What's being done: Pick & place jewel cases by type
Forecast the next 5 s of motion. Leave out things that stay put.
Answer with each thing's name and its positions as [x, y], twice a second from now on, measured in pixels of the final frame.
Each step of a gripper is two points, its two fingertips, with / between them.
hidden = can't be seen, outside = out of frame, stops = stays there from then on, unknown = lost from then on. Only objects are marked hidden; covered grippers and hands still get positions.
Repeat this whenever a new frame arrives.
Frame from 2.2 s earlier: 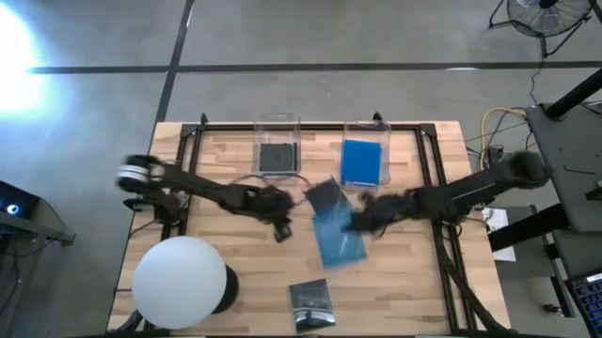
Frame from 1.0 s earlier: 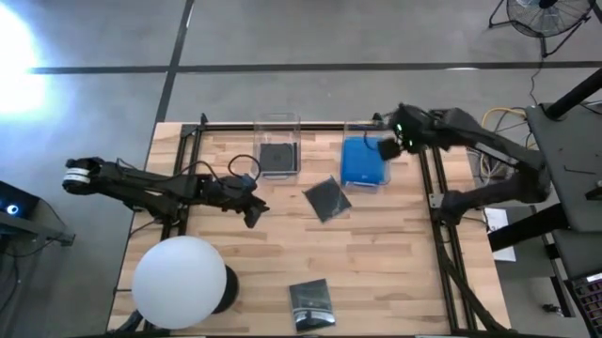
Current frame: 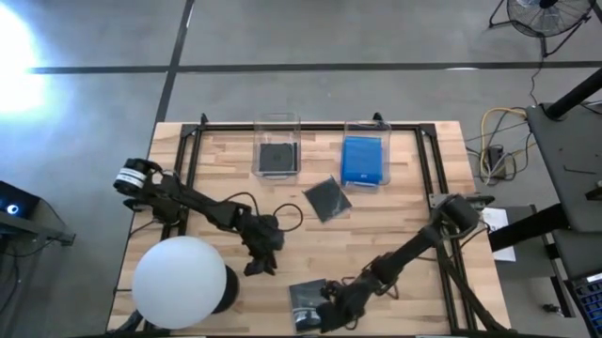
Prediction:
black jewel case: [311, 305] [308, 276] [296, 215] [296, 215] [296, 216] [296, 218] [301, 228] [302, 237] stops
robot's left gripper: [276, 269]/[274, 274] [266, 265]/[265, 270] [281, 199]/[282, 204] [282, 202]/[284, 207] [280, 220]/[282, 225] [278, 205]/[282, 210] [282, 221]/[286, 225] [278, 220]/[282, 226] [279, 235]/[282, 239] [270, 240]/[272, 246] [269, 241]/[271, 247]
robot's right gripper: [322, 334]/[330, 331] [308, 282]/[318, 281] [328, 250]/[339, 249] [324, 249]/[335, 249] [325, 251]/[336, 249] [326, 251]/[337, 249] [324, 250]/[335, 249] [321, 251]/[331, 254] [313, 251]/[323, 253] [307, 236]/[317, 234] [311, 249]/[321, 251]

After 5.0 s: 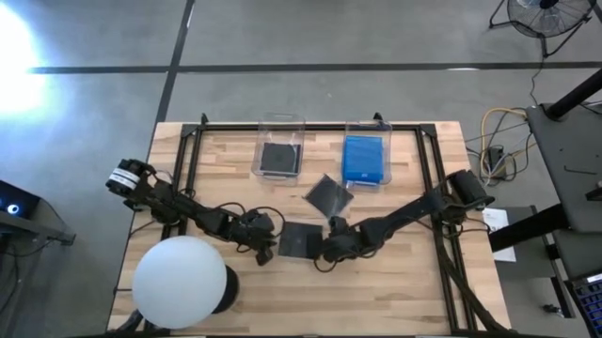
black jewel case: [301, 240] [300, 241] [293, 230] [300, 230] [302, 236] [296, 242] [294, 241] [290, 243] stops
robot's left gripper: [269, 241]/[271, 247] [270, 245]/[272, 251] [270, 247]/[272, 252] [270, 247]/[272, 253] [276, 231]/[279, 236] [274, 227]/[277, 232] [269, 217]/[273, 222] [265, 236]/[269, 241] [257, 241]/[260, 245] [257, 238]/[260, 243] [262, 245]/[265, 249]
robot's right gripper: [311, 249]/[321, 251] [310, 256]/[321, 255] [301, 243]/[310, 239] [297, 249]/[307, 247] [303, 244]/[312, 241] [282, 269]/[289, 265] [311, 240]/[321, 236] [300, 257]/[310, 254] [299, 249]/[308, 250] [303, 245]/[314, 245] [298, 250]/[308, 249]

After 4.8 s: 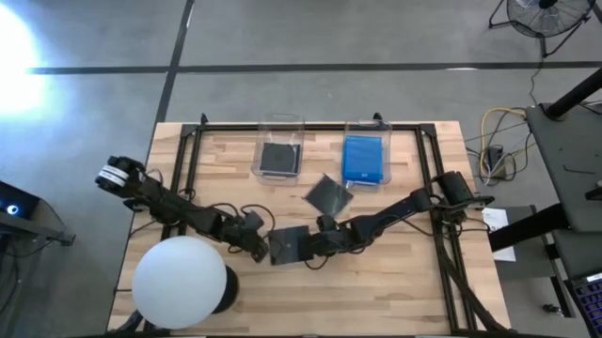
black jewel case: [290, 245] [287, 248] [287, 253] [288, 257] [288, 262] [286, 264] [280, 261] [284, 262] [287, 242] [290, 221] [289, 197]
robot's left gripper: [262, 244]/[265, 247] [260, 245]/[263, 250] [259, 247]/[261, 252] [259, 254]/[262, 258] [262, 256]/[264, 260] [262, 254]/[264, 258] [265, 253]/[266, 258] [266, 251]/[268, 256] [267, 248]/[269, 252] [261, 239]/[263, 244] [245, 220]/[247, 224]
robot's right gripper: [304, 247]/[314, 247] [295, 251]/[304, 248] [299, 249]/[309, 248] [300, 250]/[310, 246] [297, 258]/[305, 251] [295, 258]/[303, 251] [281, 248]/[287, 241] [283, 256]/[290, 253] [291, 261]/[296, 260] [294, 255]/[295, 255] [296, 170]/[296, 170]

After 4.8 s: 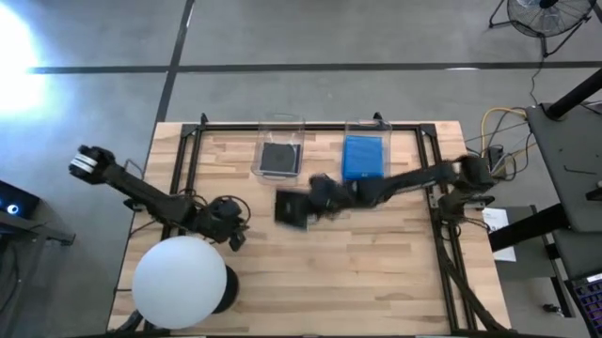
black jewel case: [292, 209] [285, 178] [280, 159] stops
black jewel case: [328, 197] [328, 197] [328, 197] [328, 197] [328, 197] [318, 215] [308, 233] [307, 232] [310, 226] [311, 214] [297, 177]
robot's left gripper: [246, 222]/[249, 227] [245, 214]/[248, 218] [245, 203]/[249, 206] [245, 210]/[249, 213] [248, 219]/[251, 222] [259, 218]/[261, 220] [280, 237]/[283, 239] [284, 235]/[286, 238] [290, 232]/[292, 235] [295, 231]/[296, 232] [269, 158]/[269, 158]
robot's right gripper: [295, 213]/[296, 213] [284, 148]/[285, 148] [296, 155]/[304, 152] [315, 207]/[324, 198] [321, 206]/[330, 206] [306, 231]/[313, 230] [323, 245]/[333, 245] [315, 251]/[323, 249] [315, 254]/[321, 251] [319, 267]/[326, 263] [336, 287]/[344, 284]

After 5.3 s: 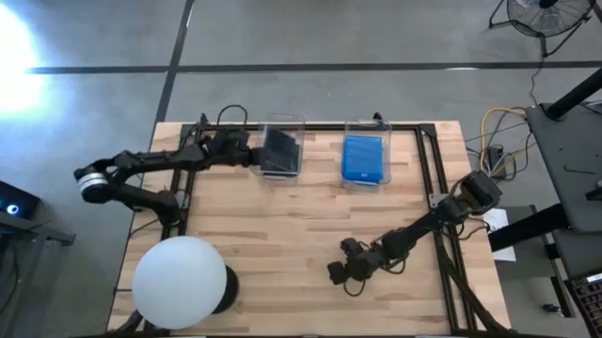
robot's left gripper: [267, 157]/[267, 157] [237, 167]/[241, 170] [226, 186]/[226, 189] [230, 192]/[227, 196] [241, 200]/[240, 204] [239, 198]/[237, 201] [239, 198]/[237, 202] [238, 207]/[235, 211] [239, 198]/[238, 205] stops
robot's right gripper: [331, 280]/[339, 277] [327, 258]/[335, 256] [355, 204]/[354, 196] [369, 196]/[363, 188] [371, 208]/[366, 201] [384, 230]/[378, 223] [394, 227]/[386, 219] [391, 228]/[384, 221] [391, 228]/[384, 221] [391, 228]/[384, 221] [418, 254]/[405, 247]

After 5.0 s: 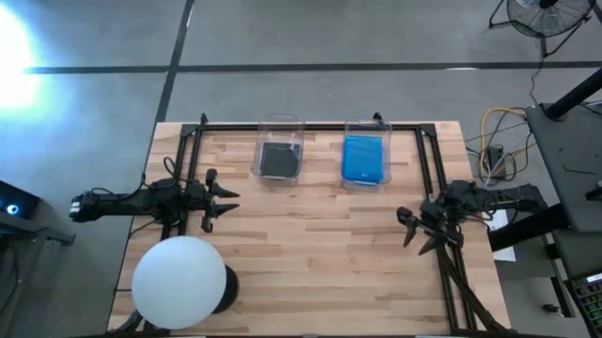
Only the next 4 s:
robot's right gripper: [418, 254]/[405, 247] [415, 254]/[403, 244] [395, 237]/[388, 224] [395, 237]/[388, 224] [395, 237]/[388, 224] [385, 217]/[382, 204] [381, 207]/[380, 194] stops

